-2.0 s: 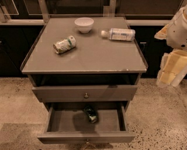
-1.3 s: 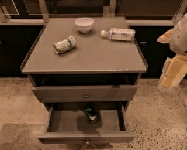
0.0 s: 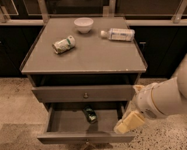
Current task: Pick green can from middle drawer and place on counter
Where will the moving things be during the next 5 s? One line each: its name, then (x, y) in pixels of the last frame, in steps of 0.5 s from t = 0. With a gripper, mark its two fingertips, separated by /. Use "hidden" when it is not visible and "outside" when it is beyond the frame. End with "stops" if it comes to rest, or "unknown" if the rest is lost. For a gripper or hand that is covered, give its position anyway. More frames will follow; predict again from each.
robot gripper: (116, 131)/(134, 87) (110, 131)/(132, 91) (102, 126)/(124, 92) (102, 128)/(125, 95) (98, 133)/(123, 103) (92, 136)/(118, 110) (89, 134)/(115, 112) (90, 133)/(115, 113) (86, 132)/(110, 113) (82, 130)/(105, 113) (78, 127)/(100, 110)

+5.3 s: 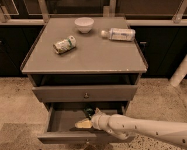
green can: (91, 114) (91, 114) (91, 114) (90, 114) (90, 114) (90, 114) (89, 114) (89, 113) (91, 111) (96, 111) (102, 111)
robot gripper: (76, 125)/(97, 108) (76, 124)/(97, 108) (76, 121)/(97, 105) (77, 121)/(96, 106) (78, 120)/(96, 108) (80, 119)/(94, 109) (82, 117)/(92, 110) (83, 115)/(93, 109) (86, 113)/(96, 107) (92, 115)/(101, 108) (99, 116)/(107, 108)

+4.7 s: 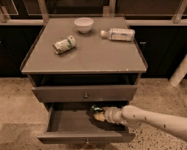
green can: (98, 111) (105, 111) (111, 112) (117, 109) (115, 109) (120, 101) (124, 93) (127, 83) (128, 80) (129, 67) (126, 56)
robot gripper: (94, 115)/(103, 108) (102, 116)/(109, 108) (110, 117)/(116, 108) (115, 114)/(121, 105) (114, 114)/(120, 105) (118, 107)/(124, 96) (122, 100)/(127, 87) (125, 91)/(130, 77) (126, 88)/(131, 73) (127, 75)/(131, 59) (124, 64)/(127, 47)

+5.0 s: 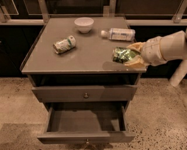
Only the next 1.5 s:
green can: (126, 56) (116, 53) (111, 52) (110, 52)
robot gripper: (124, 64)/(127, 47) (114, 60)/(116, 45) (110, 59)/(111, 44) (108, 58)/(110, 44)

